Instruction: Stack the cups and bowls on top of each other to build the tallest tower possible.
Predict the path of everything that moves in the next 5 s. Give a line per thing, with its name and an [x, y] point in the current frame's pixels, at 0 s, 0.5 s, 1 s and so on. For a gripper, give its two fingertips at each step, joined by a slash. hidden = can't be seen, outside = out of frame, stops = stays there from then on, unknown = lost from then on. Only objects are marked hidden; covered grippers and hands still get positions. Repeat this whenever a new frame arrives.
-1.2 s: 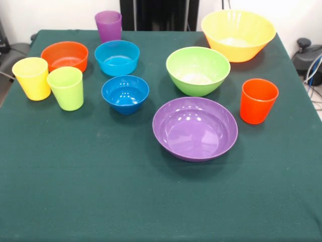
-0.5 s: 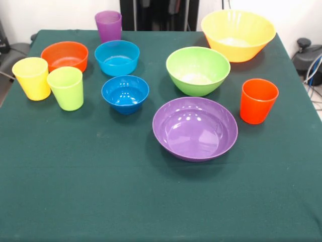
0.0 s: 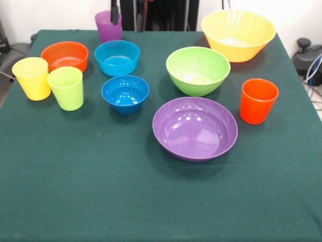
purple bowl: [195, 130] [195, 130] [195, 130] [195, 130] [195, 130] [195, 130] [195, 129] [196, 131] [194, 137] [193, 139] [195, 138]
gripper: [139, 30]/[120, 25] [128, 45]/[110, 39] [141, 55]/[123, 50] [171, 59]/[152, 55] [187, 69]/[169, 65] [179, 84]/[163, 77] [166, 99]/[152, 92] [168, 103]/[154, 95] [173, 104]/[160, 96] stops

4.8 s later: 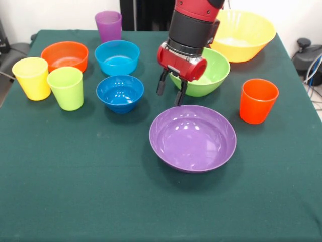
purple bowl: [193, 139] [198, 137] [198, 137] [198, 137] [198, 137] [189, 128] [196, 126] [200, 137] [201, 135] [175, 139] [164, 153]
gripper: [176, 104]/[163, 96] [171, 105]/[158, 97] [173, 102]/[159, 94] [175, 97]/[162, 89] [177, 108]/[165, 100] [180, 116]/[168, 109] [175, 114]/[173, 113] [175, 112]/[175, 112] [168, 109]/[168, 109] [139, 118]/[139, 118] [126, 136]/[126, 136]

